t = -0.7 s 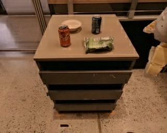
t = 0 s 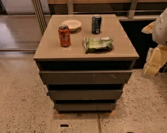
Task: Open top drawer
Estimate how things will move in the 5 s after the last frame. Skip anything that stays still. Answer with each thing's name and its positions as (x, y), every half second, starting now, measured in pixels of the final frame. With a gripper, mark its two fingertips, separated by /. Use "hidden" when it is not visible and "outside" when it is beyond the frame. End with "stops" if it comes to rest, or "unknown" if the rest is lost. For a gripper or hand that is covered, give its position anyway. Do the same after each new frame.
gray top drawer: (86, 76) (86, 76) (86, 76) (86, 76) (86, 76) (86, 76) (86, 76) (86, 76) (86, 76) (86, 76) (86, 81)
robot gripper: (142, 31)/(146, 77) (126, 41)/(127, 81) (116, 48)/(116, 85) (108, 54)/(109, 88) (101, 61)/(103, 91) (98, 65)/(101, 94) (97, 67)/(100, 95) (96, 67)/(100, 95) (96, 68)/(100, 95) (95, 69)/(100, 97) (94, 74)/(102, 103)

